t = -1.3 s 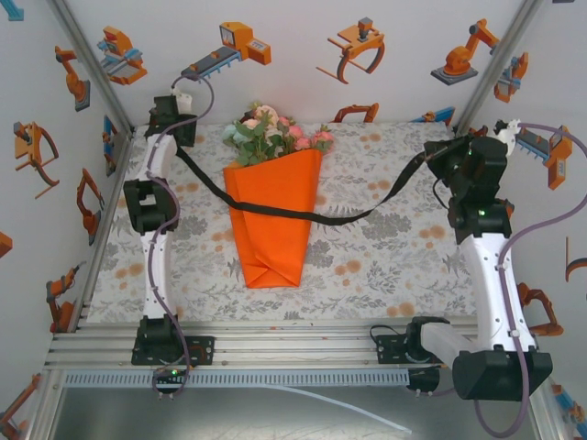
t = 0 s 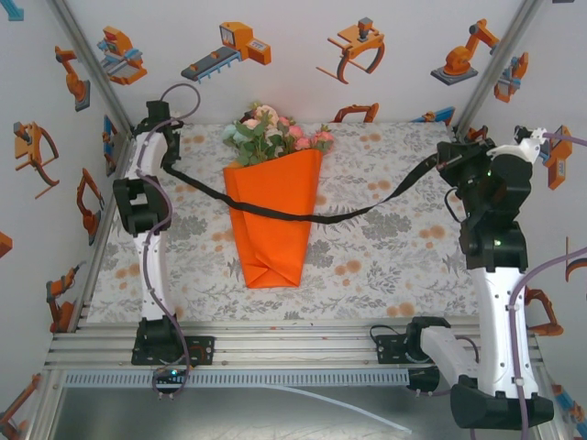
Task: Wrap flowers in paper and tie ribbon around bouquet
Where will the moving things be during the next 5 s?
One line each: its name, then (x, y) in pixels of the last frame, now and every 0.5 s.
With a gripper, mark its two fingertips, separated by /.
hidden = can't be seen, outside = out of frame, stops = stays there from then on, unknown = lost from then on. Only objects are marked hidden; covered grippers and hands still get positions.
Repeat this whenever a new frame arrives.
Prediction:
black printed ribbon: (297, 217) (297, 219) (297, 221) (297, 222) (299, 223) (295, 213) (288, 282) (283, 317) (281, 315) (276, 292) (277, 291)
robot's left gripper: (171, 149)/(171, 149) (139, 129)/(139, 129) (155, 152)/(158, 150) (152, 157)/(160, 152) (158, 161)/(158, 161) (142, 139)/(142, 139) (114, 221)/(114, 221) (117, 259)/(117, 259) (113, 256)/(113, 256) (106, 232)/(106, 232) (118, 260)/(118, 260)
robot's right gripper: (462, 135)/(462, 135) (461, 140)/(461, 140) (458, 141)/(458, 141) (456, 141)/(456, 141) (456, 141)/(456, 141) (476, 130)/(476, 130) (534, 196)/(534, 196) (504, 236)/(504, 236) (476, 234)/(476, 234) (499, 192)/(499, 192) (481, 237)/(481, 237)

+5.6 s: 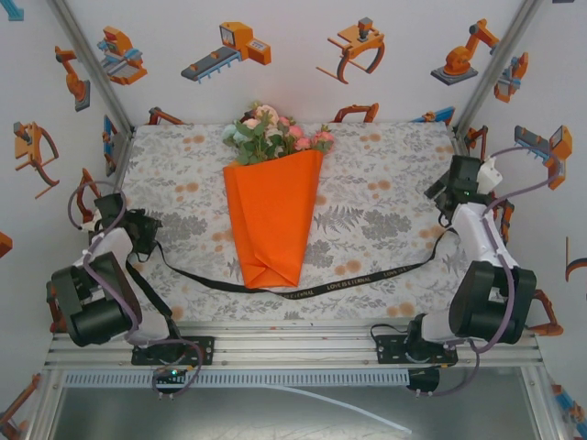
bouquet in orange paper: (272, 197) (272, 197) (272, 197) (273, 199) (274, 201) (274, 204) (273, 210) (272, 215) stops
robot's left gripper: (139, 238)/(144, 223) (193, 224)/(214, 207) (225, 221)/(244, 206) (237, 218)/(245, 209) (244, 207)/(244, 207) (240, 232)/(241, 232) (229, 237)/(241, 226) (184, 232)/(200, 217) (148, 249)/(161, 230) (142, 259)/(156, 237) (128, 268)/(142, 243)
robot's right gripper: (451, 188)/(470, 208) (347, 180)/(367, 189) (303, 213)/(321, 221) (296, 215)/(307, 223) (301, 215)/(301, 215) (301, 237)/(301, 237) (305, 233)/(320, 241) (373, 204)/(389, 219) (449, 233)/(461, 252) (443, 247)/(443, 248) (461, 181)/(461, 181)

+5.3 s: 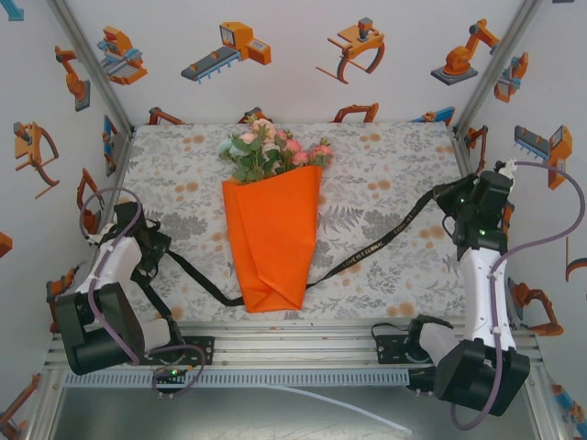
black printed ribbon: (290, 291) (288, 292) (298, 278) (309, 260) (298, 247) (282, 234) (275, 228) (274, 225) stops
robot's left gripper: (134, 270)/(148, 245) (145, 248)/(150, 238) (147, 189)/(147, 189) (180, 194)/(180, 194) (204, 185)/(204, 185) (217, 203)/(217, 203) (276, 168)/(281, 170) (251, 152)/(276, 162) (218, 184)/(240, 186) (229, 186)/(250, 189) (244, 181)/(262, 190)
robot's right gripper: (452, 180)/(452, 180) (445, 181)/(445, 181) (449, 162)/(449, 162) (465, 130)/(465, 130) (377, 114)/(377, 114) (220, 160)/(239, 161) (308, 138)/(329, 142) (331, 160)/(351, 164) (275, 179)/(290, 170) (279, 174)/(279, 174) (296, 134)/(296, 134)

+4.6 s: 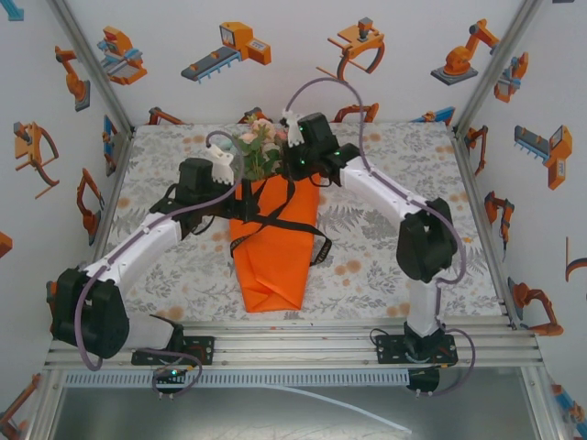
robot's left gripper: (237, 188)/(257, 193) (243, 181)/(261, 190) (254, 199)/(265, 206) (246, 205)/(257, 212) (237, 192)/(247, 198) (241, 202)/(252, 209) (239, 210)/(247, 216) (242, 214)/(242, 214) (258, 192)/(258, 192) stops
robot's right gripper: (282, 159)/(282, 159) (297, 138)/(297, 138) (298, 146)/(298, 146) (298, 149)/(298, 149) (299, 148)/(299, 148) (299, 148)/(299, 148) (299, 148)/(299, 148) (299, 148)/(299, 148) (285, 139)/(285, 139) (281, 159)/(294, 162) (294, 175)/(304, 166)

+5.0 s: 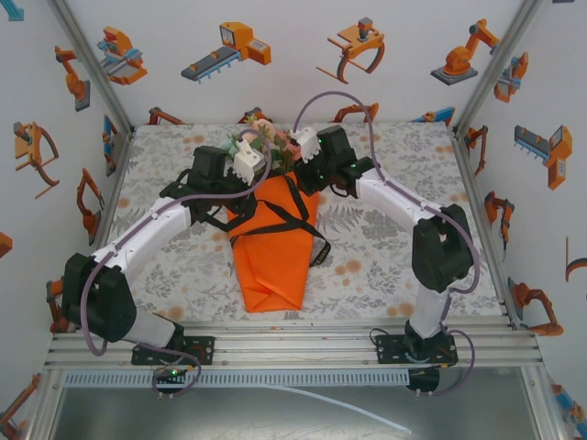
black printed ribbon: (278, 227) (278, 227) (278, 228) (278, 228) (278, 229) (277, 225) (276, 225) (276, 232) (276, 237) stops
robot's left gripper: (261, 190)/(261, 190) (260, 191)/(260, 191) (255, 200)/(262, 205) (277, 189)/(287, 199) (279, 188)/(288, 199) (281, 191)/(288, 204) (282, 210)/(282, 210) (291, 211)/(291, 211) (289, 190)/(289, 190) (287, 187)/(287, 187) (278, 193)/(279, 193)
robot's right gripper: (294, 174)/(305, 166) (295, 186)/(301, 185) (295, 149)/(295, 149) (291, 174)/(304, 173) (290, 172)/(292, 172) (295, 149)/(295, 149) (299, 151)/(299, 151) (308, 133)/(308, 133) (295, 199)/(300, 200) (285, 205)/(295, 206) (303, 207)/(315, 206)

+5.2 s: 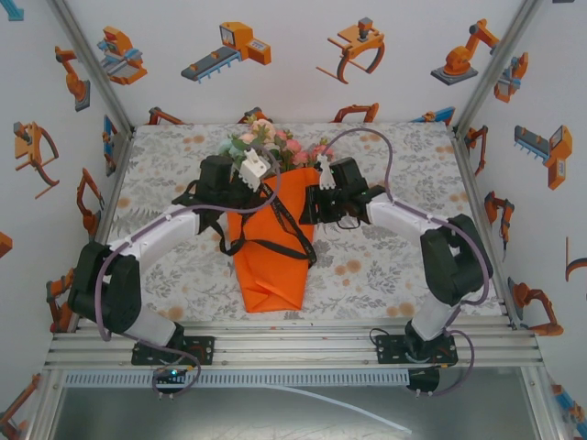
black printed ribbon: (274, 241) (273, 240) (273, 240) (273, 240) (272, 236) (271, 232) stops
robot's left gripper: (261, 185)/(267, 191) (296, 217)/(304, 231) (309, 238)/(314, 254) (309, 240)/(309, 240) (287, 213)/(287, 213) (284, 208)/(284, 208) (281, 204)/(281, 204) (281, 196)/(283, 200) (279, 197)/(283, 206) (278, 197)/(281, 205) (273, 201)/(277, 209)
robot's right gripper: (301, 207)/(313, 206) (314, 199)/(325, 200) (319, 202)/(330, 204) (319, 202)/(330, 204) (296, 192)/(306, 189) (283, 188)/(294, 186) (279, 198)/(283, 198) (288, 218)/(291, 218) (289, 219)/(298, 218) (282, 216)/(291, 208) (277, 220)/(283, 212)

